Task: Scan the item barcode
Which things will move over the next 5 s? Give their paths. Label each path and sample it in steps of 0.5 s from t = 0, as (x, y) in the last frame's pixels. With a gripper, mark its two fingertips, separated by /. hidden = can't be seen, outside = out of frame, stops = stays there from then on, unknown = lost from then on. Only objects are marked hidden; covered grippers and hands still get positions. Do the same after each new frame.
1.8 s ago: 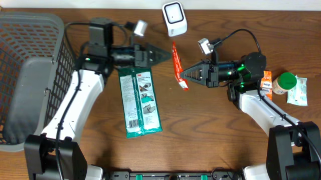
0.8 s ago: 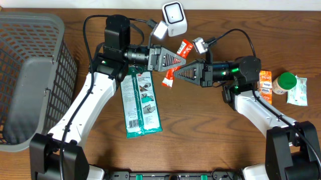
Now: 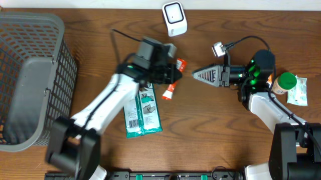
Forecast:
red stick sachet: (174, 79) (179, 89) (178, 93) (178, 93) (178, 93) (178, 93) (177, 92) (174, 89) stops
robot's left gripper: (180, 76)/(181, 76) (181, 85)/(187, 85) (173, 78)/(187, 78) (145, 69)/(147, 69) (120, 72)/(123, 71) (101, 70)/(106, 67) (93, 73)/(110, 64) stops
robot's right gripper: (194, 76)/(192, 75) (192, 85)/(194, 86) (194, 85)/(197, 86) (174, 97)/(174, 97) (174, 99)/(174, 99) (188, 96)/(188, 96) (166, 99)/(166, 99) (182, 106)/(183, 106) (172, 95)/(182, 92) (169, 85)/(192, 78) (173, 91)/(179, 90)

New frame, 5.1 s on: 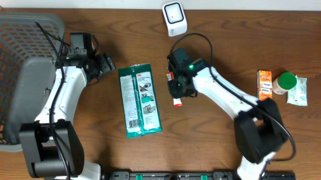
green and white 3M package: (140, 100) (140, 100) (140, 100) (140, 100) (140, 100) (140, 100) (138, 102) (137, 100) (149, 94) (172, 70) (168, 26)
robot's left gripper: (93, 73)/(110, 64) (93, 73)/(110, 64) (92, 73)/(110, 64) (92, 73)/(110, 64) (94, 80)/(112, 70) (113, 98)/(114, 98) (119, 107)/(121, 106) (120, 107)/(121, 106) (121, 106)/(122, 105) (108, 95)/(119, 92) (104, 96)/(122, 91)
robot's right gripper: (174, 94)/(180, 92) (178, 97)/(178, 97) (188, 85)/(188, 85) (162, 95)/(171, 93) (148, 98)/(159, 94) (150, 101)/(157, 99) (145, 105)/(151, 103) (136, 107)/(140, 106) (149, 106)/(149, 106) (177, 87)/(177, 87) (175, 33)/(175, 33)

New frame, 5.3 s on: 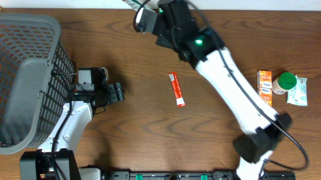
green and white 3M package: (153, 8) (163, 8) (158, 10) (153, 14) (159, 7) (189, 34) (207, 57) (221, 76) (232, 92) stops
robot's right gripper: (162, 20)/(162, 20) (163, 2)/(163, 2) (165, 9)/(165, 9) (160, 17)/(160, 17) (163, 13)/(163, 13) (193, 37)/(193, 37) (226, 89)/(226, 89) (232, 94)/(256, 92) (208, 81)/(227, 82) (187, 86)/(203, 85) (187, 85)/(205, 83)

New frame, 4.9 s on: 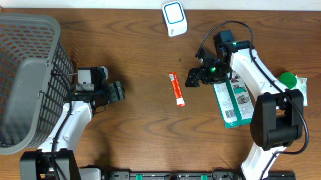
red stick sachet: (177, 89) (177, 89) (177, 89) (179, 89) (178, 89) (178, 89) (178, 89) (178, 89) (176, 90) (164, 82) (151, 66)
robot's left gripper: (105, 95)/(123, 90) (142, 94)/(150, 91) (169, 93)/(180, 92) (175, 96)/(182, 96) (176, 98)/(177, 98) (160, 93)/(173, 92) (165, 73)/(176, 72) (171, 82)/(180, 81) (172, 81)/(174, 80) (160, 81)/(161, 81) (153, 60)/(154, 60)
robot's right gripper: (187, 85)/(205, 83) (189, 85)/(206, 83) (192, 84)/(209, 83) (192, 84)/(209, 83) (192, 84)/(210, 83) (192, 84)/(210, 83) (204, 78)/(218, 80) (202, 79)/(217, 81) (202, 79)/(217, 81) (199, 80)/(211, 82) (187, 82)/(195, 81)

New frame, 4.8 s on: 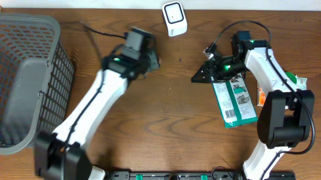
red stick sachet: (152, 67) (150, 65) (149, 64) (150, 65) hidden hidden hidden hidden (156, 78) (159, 80) (162, 81)
robot's left gripper: (151, 60)/(152, 60) (142, 64)/(152, 60) (144, 62)/(157, 64) (141, 68)/(153, 71) (145, 83)/(157, 85) (148, 74)/(157, 76) (148, 69)/(157, 71) (148, 78)/(148, 78) (155, 88)/(155, 88) (161, 93)/(162, 93) (162, 89)/(163, 89)
robot's right gripper: (192, 80)/(202, 81) (186, 83)/(193, 80) (186, 84)/(194, 80) (187, 84)/(194, 80) (187, 84)/(195, 80) (186, 85)/(194, 81) (186, 85)/(194, 81) (186, 84)/(194, 80) (182, 77)/(194, 78) (167, 71)/(175, 76) (164, 66)/(170, 70)

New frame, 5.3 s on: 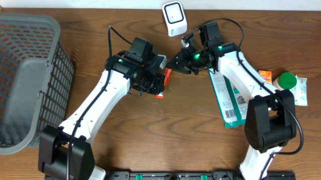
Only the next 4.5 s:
red stick sachet: (164, 82) (168, 78) (173, 70) (182, 56) (180, 36) hidden hidden hidden (170, 13) (169, 16)
robot's left gripper: (162, 89)/(163, 89) (156, 87)/(169, 90) (134, 76)/(149, 77) (119, 76)/(135, 74) (106, 74)/(126, 72) stops
robot's right gripper: (167, 66)/(169, 67) (167, 62)/(167, 62) (169, 59)/(169, 59) (177, 43)/(177, 43) (176, 31)/(176, 31) outside outside outside (162, 8)/(162, 8) (157, 11)/(157, 11)

